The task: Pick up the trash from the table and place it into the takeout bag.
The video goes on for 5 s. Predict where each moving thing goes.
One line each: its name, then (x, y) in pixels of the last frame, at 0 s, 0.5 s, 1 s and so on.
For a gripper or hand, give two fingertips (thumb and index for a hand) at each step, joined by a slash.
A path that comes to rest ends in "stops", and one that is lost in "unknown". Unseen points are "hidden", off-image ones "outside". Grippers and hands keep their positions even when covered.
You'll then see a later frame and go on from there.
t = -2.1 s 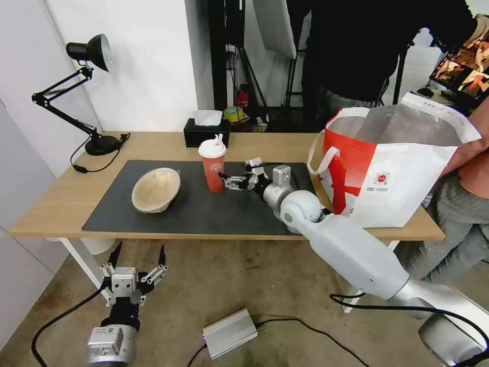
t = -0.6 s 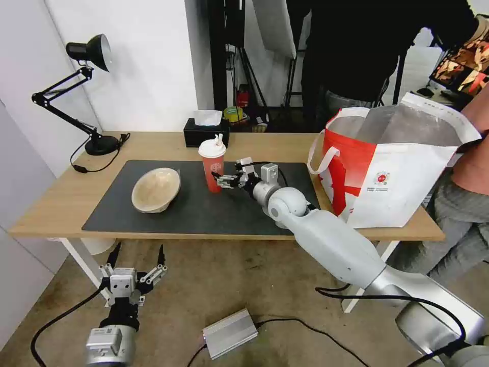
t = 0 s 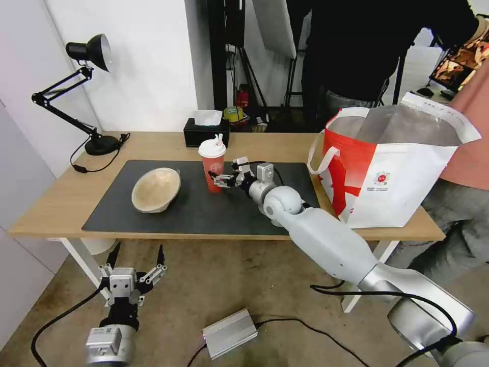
red paper cup with white lid: (213, 164) (213, 164) (213, 164) (213, 164) (213, 164) (215, 163) (217, 161) (219, 158) (224, 150) (235, 105) (281, 63)
robot's right gripper: (233, 166)/(210, 173) (233, 165)/(210, 172) (232, 165)/(208, 172) (227, 166)/(203, 173) (223, 166)/(200, 174) (223, 163)/(204, 169) (217, 165)/(210, 167) (216, 164)/(215, 165) (220, 156)/(219, 156) (224, 122)/(223, 123) (272, 76)/(271, 77)

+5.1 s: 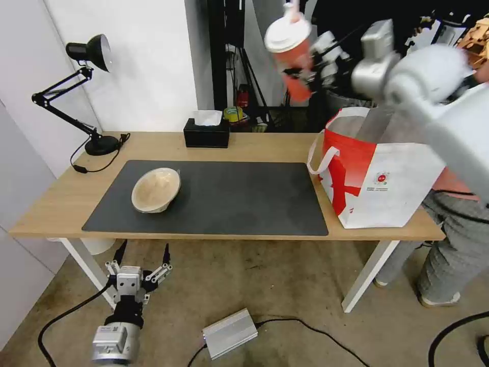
red paper cup with white lid: (292, 55) (331, 72) (370, 89) (392, 105) (389, 118) (384, 125) hidden hidden hidden hidden hidden
robot's right gripper: (290, 69)/(289, 70) (356, 68)/(355, 70) (388, 98)/(387, 99) (389, 117)/(388, 118) (387, 127)/(386, 128) (382, 130)/(380, 133) (390, 124)/(376, 143) (388, 103)/(364, 133) (375, 45)/(337, 75) (373, 29)/(326, 52) (406, 77)/(352, 96)

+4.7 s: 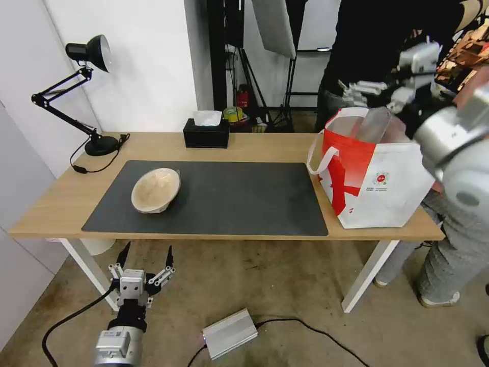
human hand on the right: outside outside (471, 11)/(483, 15) (468, 18)/(480, 22) (466, 24)/(477, 30) (465, 28)/(476, 35) (463, 30)/(475, 39) (463, 31)/(476, 41) stops
robot's left gripper: (128, 246)/(171, 248) (125, 248)/(168, 251) (125, 250)/(168, 252) (124, 250)/(168, 252) (125, 250)/(168, 253) (125, 251)/(168, 253) (126, 252)/(168, 255) (126, 252)/(168, 254) (125, 251)/(168, 253) (124, 248)/(167, 250) (116, 233)/(163, 237)
robot's right gripper: (385, 51)/(336, 73) (401, 122)/(350, 136) (371, 179)/(329, 193) (340, 203)/(306, 225) (359, 217)/(323, 230) (372, 228)/(334, 236) (379, 236)/(340, 242) (383, 242)/(343, 246) stops

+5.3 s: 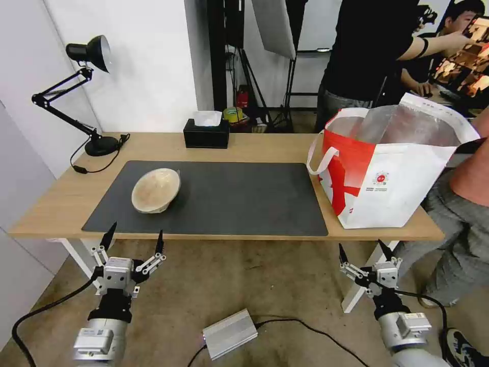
human hand on the left: outside outside (429, 16)/(434, 23) (429, 16)/(434, 23) (429, 16)/(435, 23) (431, 16)/(437, 24) (434, 16)/(440, 24) (437, 17)/(442, 26) (439, 18)/(445, 26) stops
robot's left gripper: (114, 225)/(162, 232) (117, 211)/(162, 227) (136, 203)/(170, 227) (138, 203)/(171, 227) (136, 197)/(168, 223) (135, 192)/(166, 219) (136, 189)/(164, 216) (136, 187)/(162, 214) (137, 185)/(162, 212) (140, 184)/(164, 210) (143, 183)/(166, 209)
robot's right gripper: (380, 242)/(340, 246) (366, 237)/(329, 243) (364, 239)/(327, 245) (370, 242)/(332, 247) (375, 244)/(337, 248) (376, 246)/(338, 249) stops

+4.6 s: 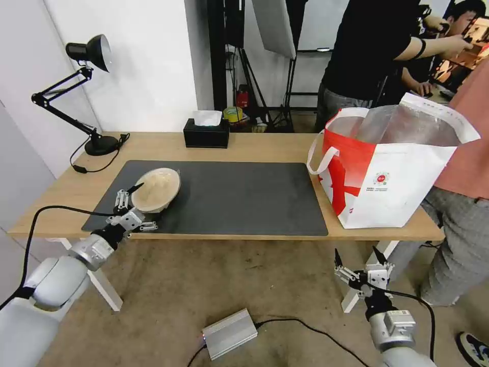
robot's left gripper: (141, 184)/(165, 210) (144, 183)/(167, 209) (147, 184)/(169, 209) (150, 187)/(171, 212) (150, 188)/(170, 213) (149, 188)/(169, 212) (150, 188)/(169, 212) (150, 188)/(169, 212) (153, 194)/(165, 208) (153, 197)/(160, 206) (151, 200)/(154, 203)

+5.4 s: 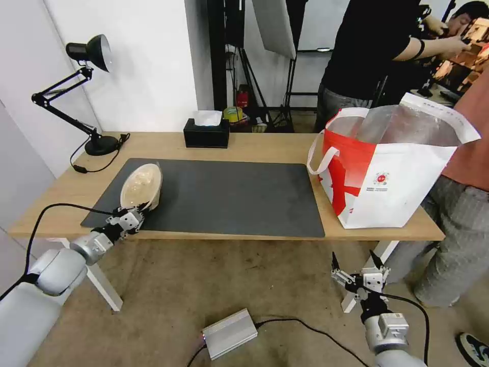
beige paper bowl: (141, 189) (147, 169) (170, 144) (208, 118) (261, 107) (306, 100) (337, 97) (365, 95) (378, 87) (395, 74) (389, 91)
human hand on the left: (439, 21)/(446, 30) (444, 14)/(452, 22) (454, 7)/(462, 14) (466, 1)/(474, 9) (474, 1)/(482, 7) (474, 1)/(481, 9) (477, 1)/(485, 9) (480, 1)/(487, 8) (481, 1)/(487, 8) outside outside
robot's left gripper: (151, 202)/(151, 202) (152, 188)/(153, 189) (172, 159)/(172, 159) (212, 133)/(213, 133) (269, 120)/(269, 121) (307, 119)/(307, 119) (339, 117)/(339, 117) (363, 116)/(363, 116) (374, 108)/(374, 108) (389, 97)/(389, 97) (383, 113)/(383, 113)
robot's right gripper: (371, 252)/(334, 254) (370, 251)/(332, 253) (368, 250)/(330, 253) (361, 252)/(324, 255) (362, 255)/(324, 258) (363, 257)/(325, 260) (367, 259)/(329, 261) (369, 259)/(331, 261) (368, 261)/(330, 264) (365, 263)/(327, 266) (363, 263)/(325, 265)

